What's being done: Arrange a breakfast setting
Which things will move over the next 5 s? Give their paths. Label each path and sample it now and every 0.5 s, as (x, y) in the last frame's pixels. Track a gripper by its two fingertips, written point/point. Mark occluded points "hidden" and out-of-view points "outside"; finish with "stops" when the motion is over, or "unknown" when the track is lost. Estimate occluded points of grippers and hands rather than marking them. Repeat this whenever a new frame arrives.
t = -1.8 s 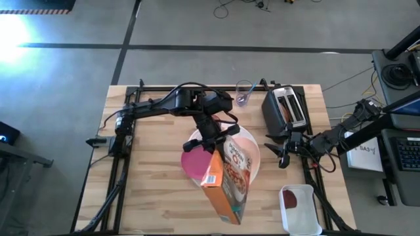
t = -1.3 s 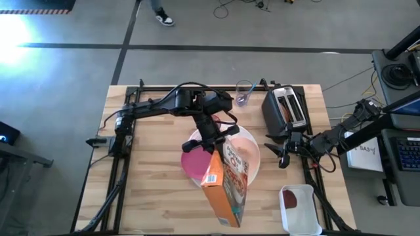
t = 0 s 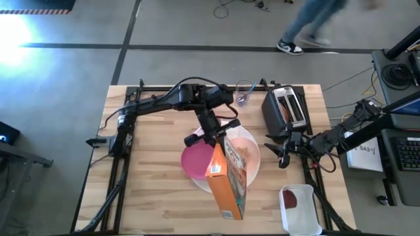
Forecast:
orange cereal box: (227, 176) (232, 172) (236, 172) (231, 170) (226, 169) (220, 168) (217, 167) (214, 166) (211, 165) stops
robot's left gripper: (224, 157)/(224, 157) (228, 153)/(228, 153) (232, 152)/(232, 152) (233, 150)/(233, 150) (230, 149)/(230, 149) (217, 150)/(217, 150) (213, 150)/(213, 150) (212, 149)/(212, 149) (209, 148)/(209, 148) stops

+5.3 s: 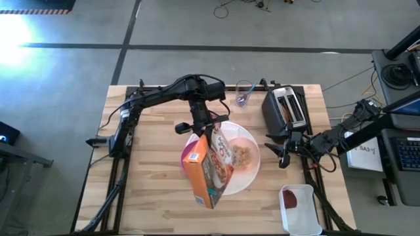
orange cereal box: (209, 165) (211, 164) (213, 163) (213, 157) (210, 144) (191, 136) (194, 147) (202, 147) (194, 157) (188, 148) (183, 140)
robot's left gripper: (209, 148)/(209, 148) (209, 148)/(209, 148) (209, 148)/(209, 148) (206, 150)/(206, 150) (196, 148)/(196, 148) (178, 143)/(178, 143) (180, 156)/(180, 156) (183, 157)/(183, 157) (175, 166)/(175, 166) (168, 159)/(168, 159) (165, 153)/(165, 153)

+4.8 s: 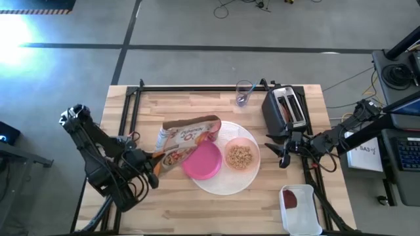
orange cereal box: (184, 142) (180, 137) (177, 124) (161, 108) (147, 97) (143, 96) (139, 95) (138, 96) stops
robot's left gripper: (165, 154)/(165, 154) (161, 148)/(161, 148) (164, 136)/(164, 136) (155, 116)/(155, 116) (142, 110)/(142, 110) (136, 110)/(136, 110) (138, 110)/(138, 110) (138, 116)/(143, 116) (138, 120)/(145, 120) (138, 118)/(145, 119) (140, 129)/(147, 131)

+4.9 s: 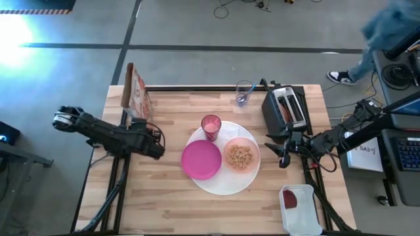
robot's left gripper: (139, 127)/(146, 128) (147, 147)/(153, 150) (172, 155)/(176, 160) (178, 155)/(182, 161) (182, 150)/(186, 157) (187, 157)/(190, 164) (190, 160)/(194, 167) (189, 162)/(193, 169) (191, 155)/(196, 162) stops
robot's right gripper: (264, 144)/(265, 137) (264, 144)/(265, 137) (264, 144)/(265, 137) (264, 144)/(265, 137) (264, 144)/(265, 137) (264, 144)/(265, 137) (264, 143)/(266, 136) (264, 143)/(266, 136) (269, 129)/(271, 122) (279, 118)/(285, 115) (278, 117)/(284, 114)

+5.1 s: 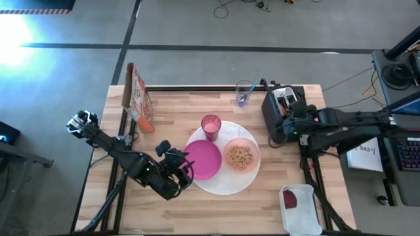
robot's right gripper: (279, 116)/(285, 113) (281, 112)/(287, 110) (278, 113)/(283, 110) (278, 112)/(282, 110) (278, 112)/(283, 109) (280, 111)/(284, 109) (284, 108)/(288, 106) (282, 111)/(286, 109) (282, 112)/(285, 110) (283, 111)/(284, 111) (282, 106)/(283, 106)

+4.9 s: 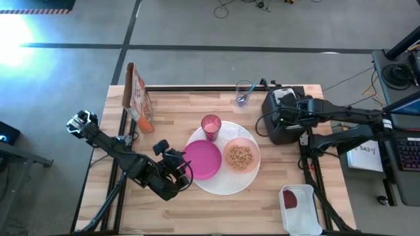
bagel half: hidden hidden hidden (227, 154) (216, 159) (209, 162) (208, 154) stops
robot's left gripper: (187, 154)/(191, 161) (187, 154)/(191, 161) (187, 154)/(191, 161) (187, 154)/(191, 161) (187, 154)/(191, 161) (186, 154)/(191, 161) (186, 154)/(190, 161) (186, 156)/(190, 163) (186, 157)/(190, 164) (184, 161)/(188, 169) (186, 165)/(189, 172)
robot's right gripper: (282, 108)/(283, 107) (281, 98)/(282, 97) (261, 120)/(261, 119) (232, 148)/(232, 147) (217, 154)/(218, 153) (211, 157)/(211, 156) (211, 157)/(212, 152) (233, 165)/(234, 161) (248, 188)/(251, 183) (264, 202)/(269, 199) (293, 197)/(301, 194)

